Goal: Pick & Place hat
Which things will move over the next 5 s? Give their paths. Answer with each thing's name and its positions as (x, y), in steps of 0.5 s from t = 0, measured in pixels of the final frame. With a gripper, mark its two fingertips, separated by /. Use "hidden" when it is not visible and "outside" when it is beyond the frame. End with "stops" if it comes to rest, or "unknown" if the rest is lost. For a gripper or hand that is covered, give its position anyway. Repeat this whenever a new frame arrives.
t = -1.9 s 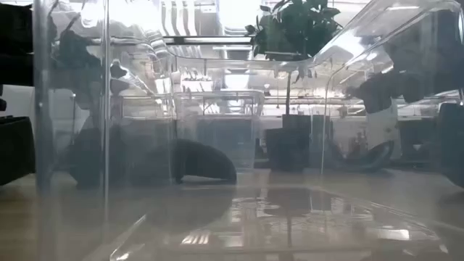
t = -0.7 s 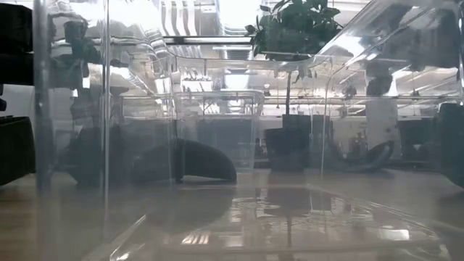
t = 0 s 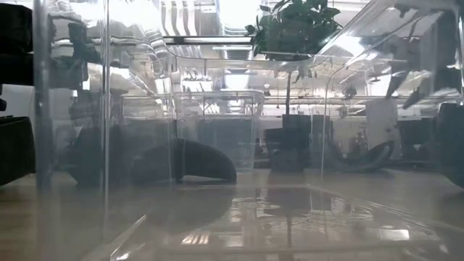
dark baseball cap: (360, 157) (360, 157) (360, 157) (360, 157) (360, 157) (357, 155) (355, 145) (345, 99) (319, 25) hidden hidden
left gripper: (96, 116)/(75, 116) (96, 116)/(75, 116) (96, 116)/(75, 116) (96, 116)/(75, 116) (96, 116)/(75, 116) (96, 116)/(75, 116) (96, 116)/(75, 116) (96, 116)/(75, 116) (96, 116)/(75, 116) (96, 109)/(76, 110) (100, 79)/(84, 80)
right gripper: (386, 98)/(404, 108) (386, 113)/(405, 123) (386, 129)/(405, 137) (383, 143)/(403, 149) (381, 151)/(392, 153) (377, 155)/(382, 157) (375, 144)/(380, 146) (360, 94)/(365, 96) (334, 18)/(339, 21) outside outside

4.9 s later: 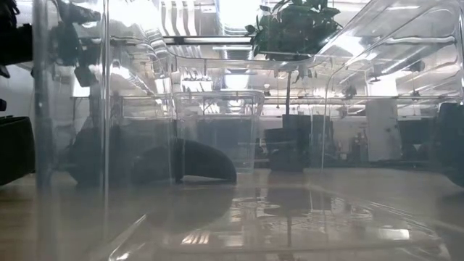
dark baseball cap: hidden hidden (176, 6) (178, 8) (178, 10) (170, 5) (162, 6) (180, 32) (204, 59) (220, 80) (217, 116)
left gripper: (98, 83)/(81, 84) (110, 59)/(94, 61) (122, 35)/(107, 38) (132, 17)/(118, 22) (146, 9)/(134, 13) (150, 6)/(143, 9) (149, 8)/(144, 11) (168, 35)/(164, 38) (190, 62)/(186, 64) (204, 78)/(200, 80) (186, 79)/(174, 82)

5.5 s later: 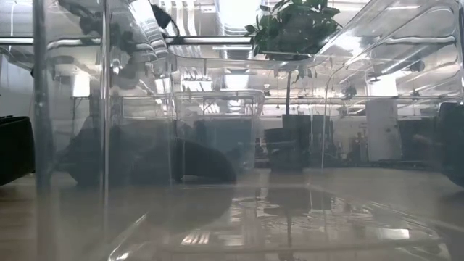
dark baseball cap: (120, 154) (120, 154) (120, 154) (120, 154) (120, 154) (121, 151) (125, 132) (154, 72) (182, 54) (202, 68) (219, 81)
left gripper: (167, 80)/(149, 83) (142, 93)/(123, 96) (129, 109)/(109, 112) (123, 127)/(103, 130) (117, 145)/(98, 147) (113, 144)/(103, 146) (117, 125)/(113, 127) (143, 69)/(138, 72) (170, 52)/(166, 55) (187, 67)/(183, 69) (200, 77)/(196, 79)

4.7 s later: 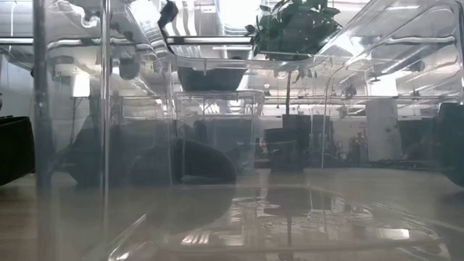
dark baseball cap: (210, 76) (225, 84) (224, 109) (220, 115) (216, 120) (212, 125) stops
left gripper: (193, 75)/(188, 77) (205, 78)/(201, 80) (212, 94)/(202, 97) (201, 70)/(193, 79) (190, 45)/(183, 60) (180, 21)/(174, 41) (181, 21)/(175, 41) (182, 21)/(175, 41) (182, 22)/(176, 42) (183, 23)/(177, 43) (186, 27)/(179, 46)

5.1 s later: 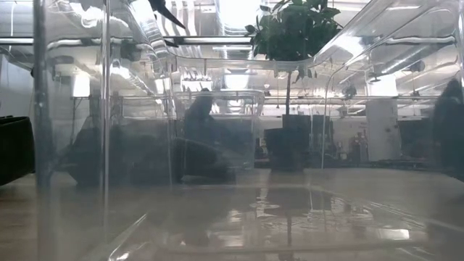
dark baseball cap: (454, 139) (431, 154) (406, 154) (409, 74) (372, 23) hidden hidden hidden hidden hidden hidden
clear plastic bin: (250, 134) (250, 134) (243, 134) stops
left gripper: (186, 28)/(179, 47) (186, 28)/(179, 47) (186, 28)/(179, 47) (186, 28)/(179, 47) (186, 24)/(182, 45) (186, 18)/(181, 37) (182, 9)/(167, 11) (175, 0)/(161, 2) outside outside outside
right gripper: outside outside outside (442, 40)/(448, 44) (407, 11)/(413, 14) outside outside outside outside outside outside

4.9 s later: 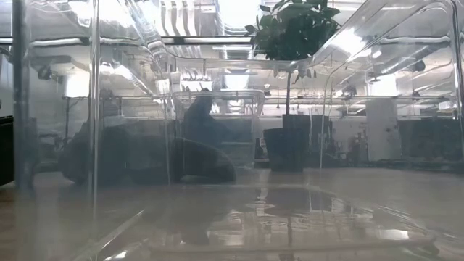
dark baseball cap: hidden hidden (206, 57) (215, 77) (224, 101) (224, 110) (223, 115) stops
left gripper: outside outside (196, 59)/(191, 62) (199, 77)/(194, 79) (209, 98)/(203, 101) (208, 98)/(196, 103) (188, 85)/(172, 90) (160, 72)/(141, 74) (137, 63)/(115, 63) (132, 68)/(109, 68) (123, 83)/(99, 83)

